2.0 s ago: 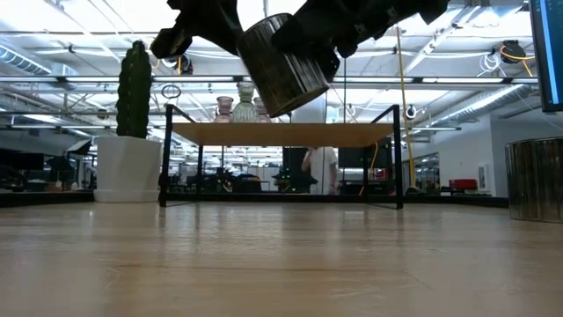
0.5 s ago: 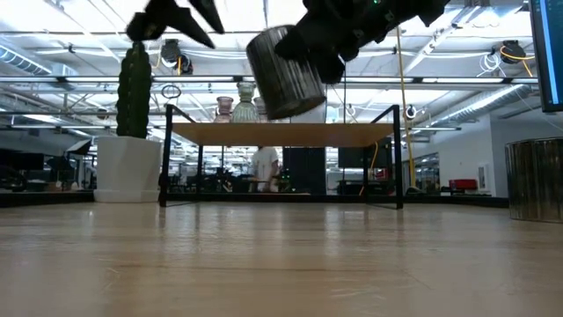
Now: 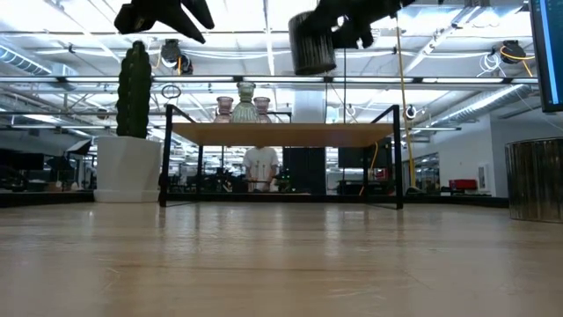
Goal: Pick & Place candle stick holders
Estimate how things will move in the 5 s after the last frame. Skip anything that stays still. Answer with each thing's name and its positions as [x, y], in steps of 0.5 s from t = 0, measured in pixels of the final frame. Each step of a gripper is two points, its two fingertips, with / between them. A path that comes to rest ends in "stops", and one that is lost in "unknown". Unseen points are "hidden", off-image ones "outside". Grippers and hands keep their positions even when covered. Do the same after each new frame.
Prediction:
ribbed metallic candle holder: [312, 43] [324, 77] [310, 96] [330, 109] [340, 111] [347, 113] stops
robot's right gripper: [299, 32]/[316, 46] [312, 66]/[333, 79] [299, 85]/[320, 96] [316, 104]/[339, 109] [325, 105]/[348, 110] [332, 107]/[356, 112] [335, 111]/[360, 117] [334, 112]/[359, 119] [334, 113]/[359, 118] [336, 106]/[360, 111] [343, 67]/[367, 78]

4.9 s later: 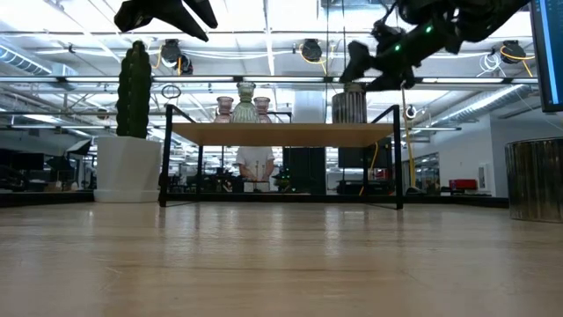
robot's left gripper: [209, 41]/[218, 31] [211, 39]/[220, 28] [211, 39]/[220, 28] [211, 39]/[220, 28] [212, 39]/[220, 28] [220, 30]/[227, 20] [224, 47]/[231, 37] [231, 48]/[238, 37] [236, 40]/[243, 29] [237, 40]/[244, 29] [234, 55]/[240, 47]
robot's right gripper: [341, 81]/[365, 90] [378, 32]/[393, 51] [449, 55]/[456, 95] [531, 41]/[546, 98] [509, 22]/[511, 82] [519, 33]/[514, 67] [539, 81]/[559, 98] outside [550, 140]/outside [540, 141]/outside [522, 142]/outside

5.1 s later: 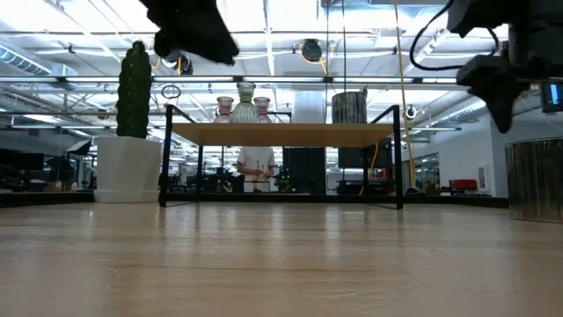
robot's left gripper: [234, 63]/[239, 55] [230, 78]/[232, 72] [230, 77]/[232, 72] [231, 76]/[233, 71] [234, 79]/[235, 73] [239, 73]/[239, 67] [238, 75]/[239, 68] stops
robot's right gripper: [507, 140]/outside [479, 127]/[554, 143] [496, 102]/outside outside outside [554, 129]/outside outside outside outside stops

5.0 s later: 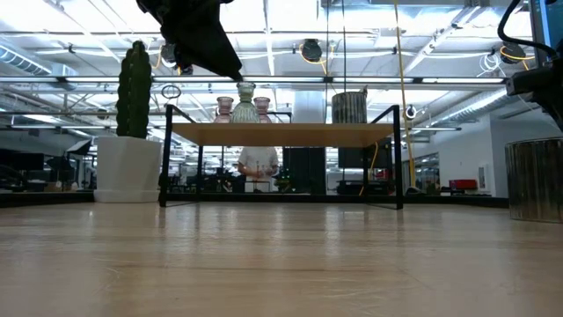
ribbed metallic candle holder: [549, 180] [549, 180] [549, 180] [549, 180] [549, 180] [549, 180] [534, 180] [530, 180] [526, 180] [521, 180] [513, 180]
robot's left gripper: [239, 78]/[241, 71] [239, 78]/[241, 71] [239, 78]/[241, 71] [239, 78]/[241, 71] [239, 78]/[241, 71] [239, 78]/[241, 71] [239, 78]/[241, 71] [239, 78]/[241, 71] [239, 78]/[241, 71] [243, 74]/[245, 65] [253, 62]/[256, 52]
robot's right gripper: outside outside outside outside outside outside outside outside outside outside [546, 167]/[546, 167]

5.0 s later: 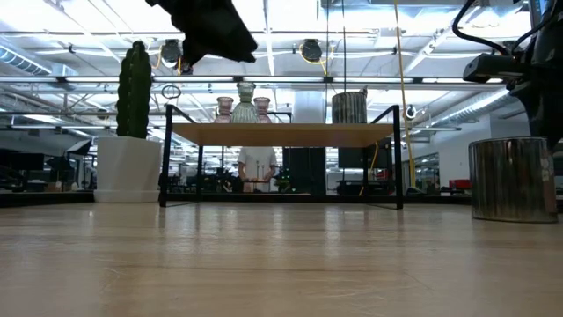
ribbed metallic candle holder: [513, 180] [513, 180] [498, 179] [482, 166] [449, 158] [449, 157] [447, 156] [418, 142] [381, 124] [345, 106] [315, 87]
robot's left gripper: [253, 62]/[256, 52] [267, 43]/[270, 32] [281, 39]/[284, 27] [320, 48]/[326, 32] [329, 75]/[346, 43] [329, 75]/[348, 35] [325, 81]/[350, 33] [323, 80]/[349, 38] [328, 82]/[352, 39] [341, 96]/[361, 52] [335, 112]/[352, 71]
robot's right gripper: [546, 167]/[546, 167] [544, 166]/[544, 166] [530, 155]/[530, 155] [513, 149]/[513, 149] [477, 142]/[478, 142] [475, 141]/[475, 141] [475, 141]/[475, 141] [461, 132]/[461, 132] [420, 108]/[420, 108] [377, 106]/[377, 106] [352, 91]/[352, 91]

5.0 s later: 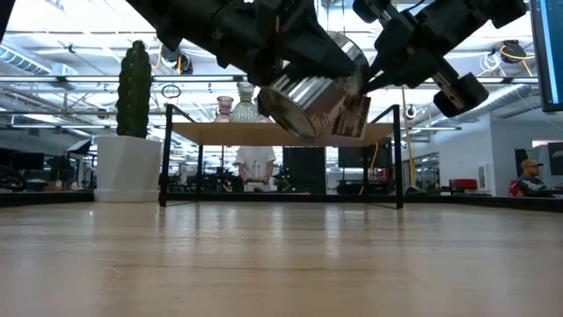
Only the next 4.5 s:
ribbed metallic candle holder: [315, 87] [316, 88] [315, 87] [292, 86] [294, 46] [309, 33] [318, 56] [319, 77] [318, 91] [315, 100]
robot's left gripper: [335, 112]/[352, 71] [333, 114]/[353, 70] [332, 116]/[350, 75] [315, 113]/[334, 77] [309, 55]/[335, 18] [298, 52]/[326, 26] [311, 60]/[347, 47] [302, 82]/[336, 70] [304, 90]/[338, 78] [302, 97]/[335, 87]
robot's right gripper: [352, 91]/[352, 91] [352, 92]/[352, 92] [351, 90]/[351, 90] [343, 73]/[347, 79] [365, 75]/[369, 81] [416, 91]/[420, 96] [423, 93]/[427, 98] stops

